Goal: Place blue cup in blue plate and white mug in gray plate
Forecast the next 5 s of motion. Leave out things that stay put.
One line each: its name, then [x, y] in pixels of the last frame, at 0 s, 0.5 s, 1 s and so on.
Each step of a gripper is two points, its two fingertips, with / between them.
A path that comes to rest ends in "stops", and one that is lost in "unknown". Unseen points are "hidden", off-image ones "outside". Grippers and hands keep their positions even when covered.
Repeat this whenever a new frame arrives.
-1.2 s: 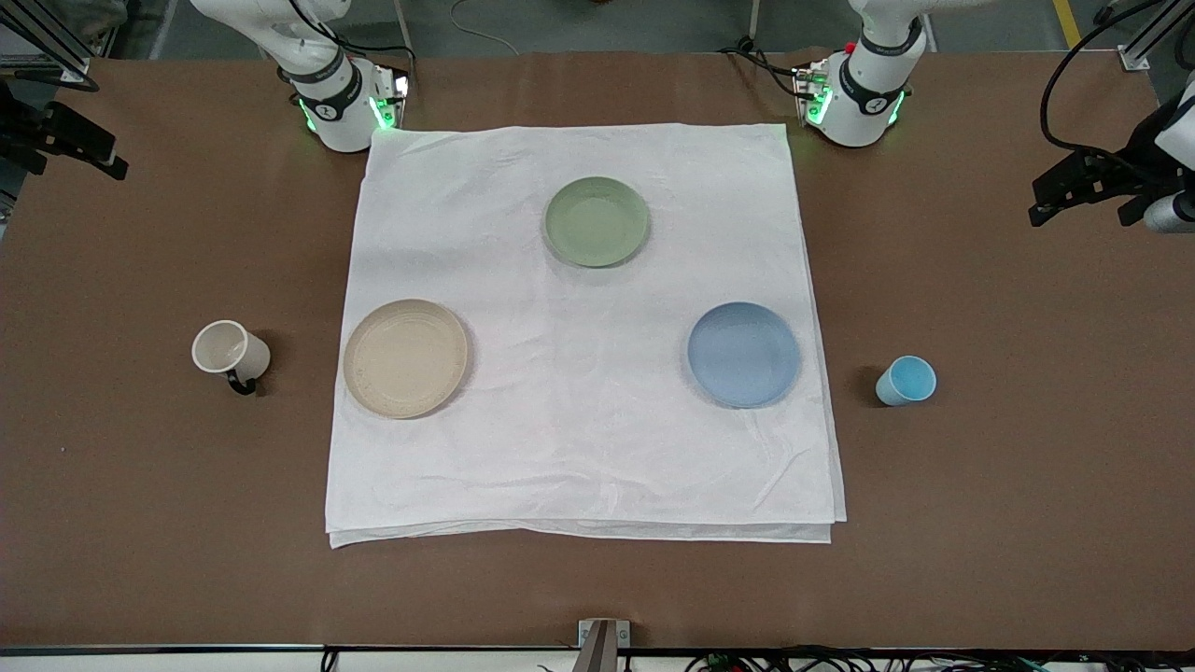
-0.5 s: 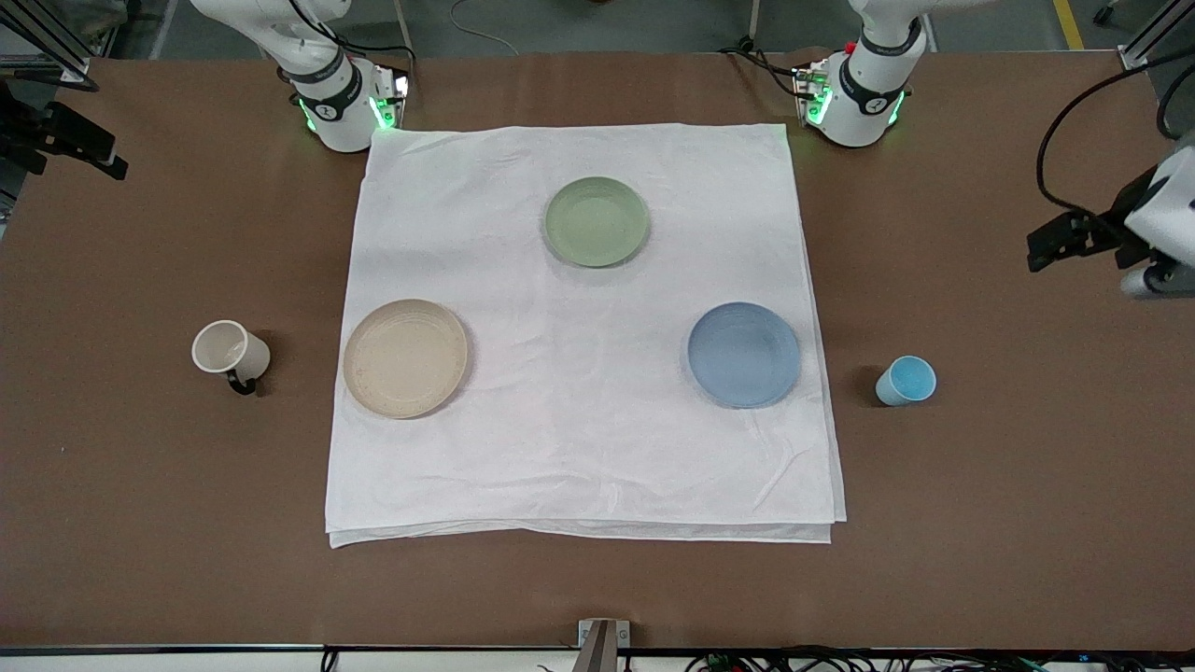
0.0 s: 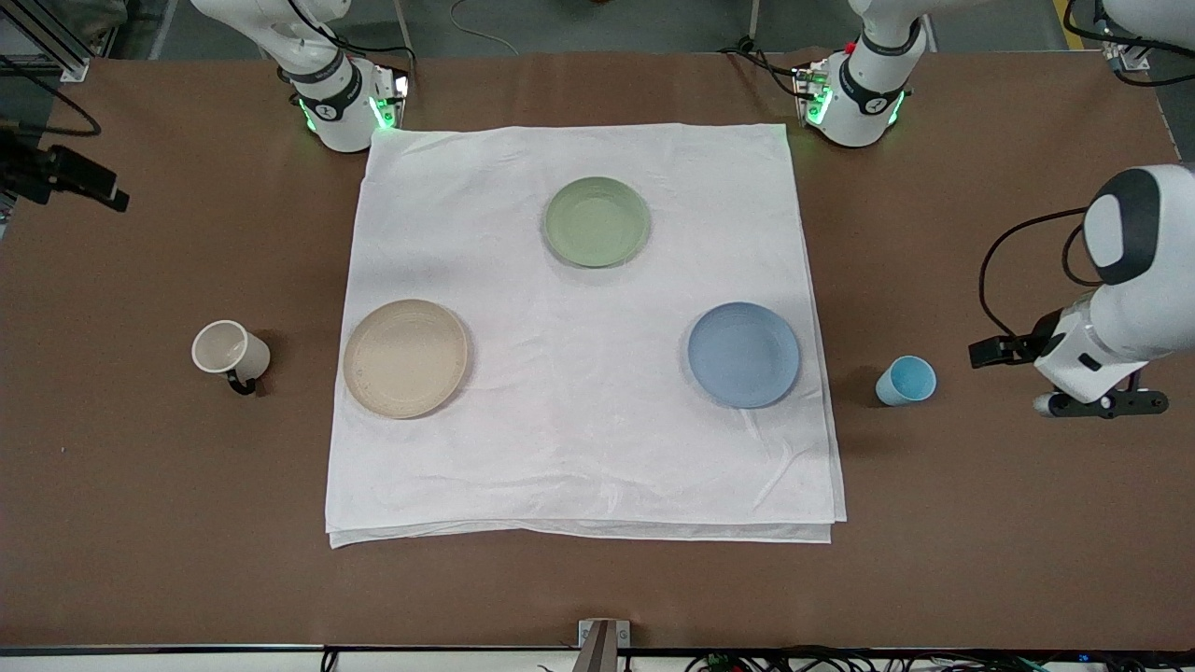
white mug with black handle: [232, 353] [232, 353] [232, 353] [232, 353] [232, 348] [267, 338] [389, 338] [401, 338] stops
blue cup: [906, 381] [906, 381] [906, 381] [905, 380] [870, 368] [800, 342] [755, 343] stops
robot's left gripper: [976, 362]/[1039, 359] [932, 371]/[978, 368] [923, 373]/[959, 371] [925, 377]/[930, 377] [908, 370]/[910, 370] [818, 342]/[819, 341] [771, 335]/[772, 335] [764, 356]/[792, 348] [870, 383]/[933, 366] [955, 349]/[1032, 337] [1048, 258]/[1133, 247]
robot's right gripper: [51, 197]/[123, 204] [107, 328]/[168, 331] [185, 375]/[239, 361] [222, 389]/[268, 376] [241, 384]/[251, 381] [265, 376]/[276, 375] [396, 369]/[406, 369] [384, 373]/[411, 373] [290, 364]/[346, 362] [130, 316]/[194, 311] [86, 300]/[156, 296]

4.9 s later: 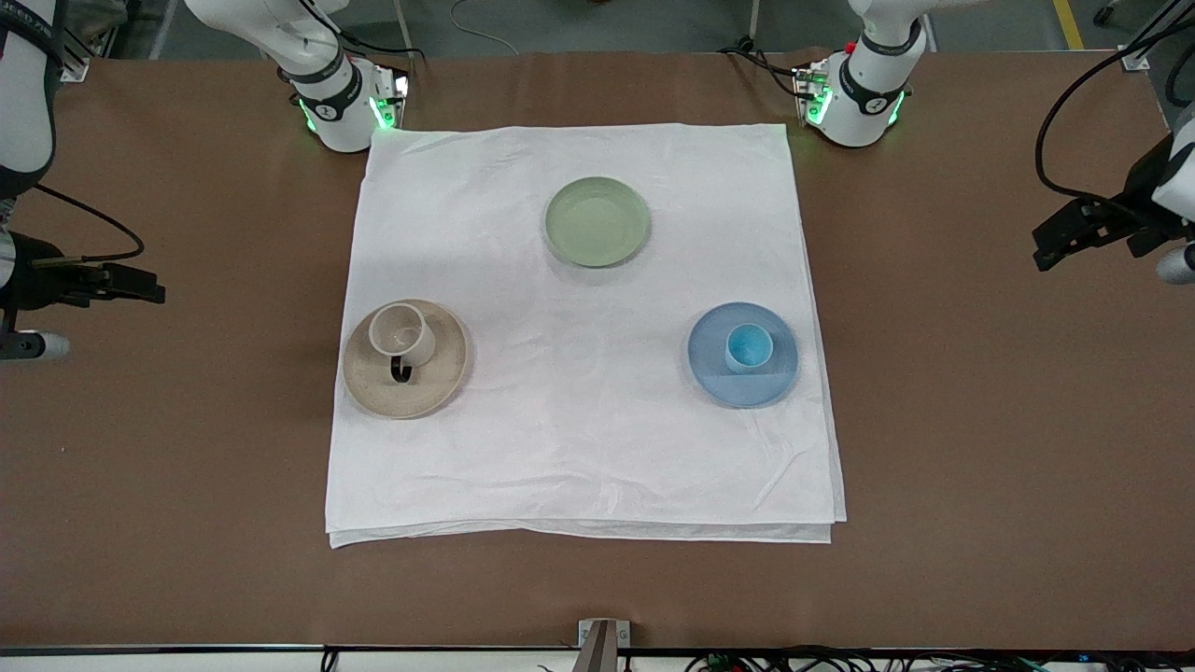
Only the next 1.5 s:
robot's left gripper: [1042, 263]/[1127, 251] [1064, 241]/[1147, 234] [1056, 238]/[1139, 232] [1052, 239]/[1135, 233]
robot's right gripper: [91, 300]/[160, 295] [73, 289]/[145, 284] [50, 237]/[125, 230] [59, 201]/[136, 193]

